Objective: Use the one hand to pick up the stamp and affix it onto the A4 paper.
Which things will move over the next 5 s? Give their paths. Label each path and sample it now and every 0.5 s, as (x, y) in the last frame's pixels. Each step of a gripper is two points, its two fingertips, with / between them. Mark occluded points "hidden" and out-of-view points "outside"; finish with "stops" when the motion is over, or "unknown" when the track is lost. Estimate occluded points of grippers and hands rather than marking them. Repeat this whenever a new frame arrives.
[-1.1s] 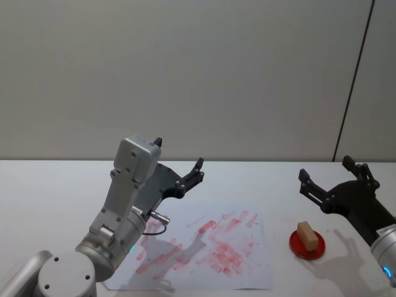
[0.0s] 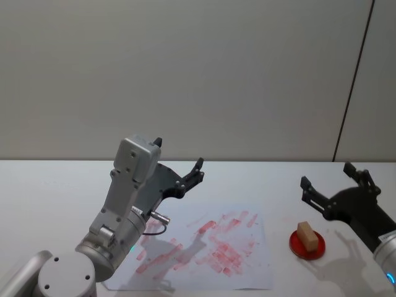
wooden block stamp: (308, 236) (308, 236) (308, 236) (308, 236) (308, 236) (306, 236) (283, 230) (261, 225) (251, 228) (246, 234) (243, 236)
robot's right gripper: (305, 181)/(345, 167) (311, 211)/(349, 195) (306, 233)/(342, 215) (296, 244)/(330, 227) (293, 241)/(316, 231) (300, 232)/(308, 229) (290, 225)/(298, 221) (256, 223)/(264, 218) (242, 228)/(249, 222) (239, 233)/(247, 228) (237, 237)/(244, 232)

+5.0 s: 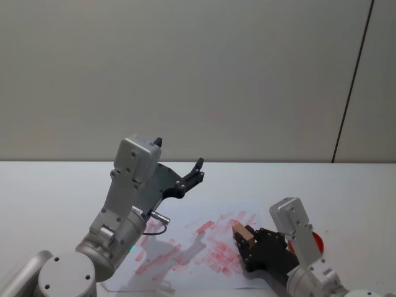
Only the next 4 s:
wooden block stamp: (243, 236) (242, 238) (256, 211) (274, 212) (292, 219) (306, 226) (307, 229) (307, 232) (308, 233)
robot's right gripper: (237, 237)/(244, 232) (236, 238)/(243, 233) (248, 210)/(255, 205) (274, 203)/(282, 198) (291, 215)/(299, 211) (302, 225)/(310, 221) (302, 234)/(310, 229) (294, 232)/(318, 220) (294, 213)/(331, 195)

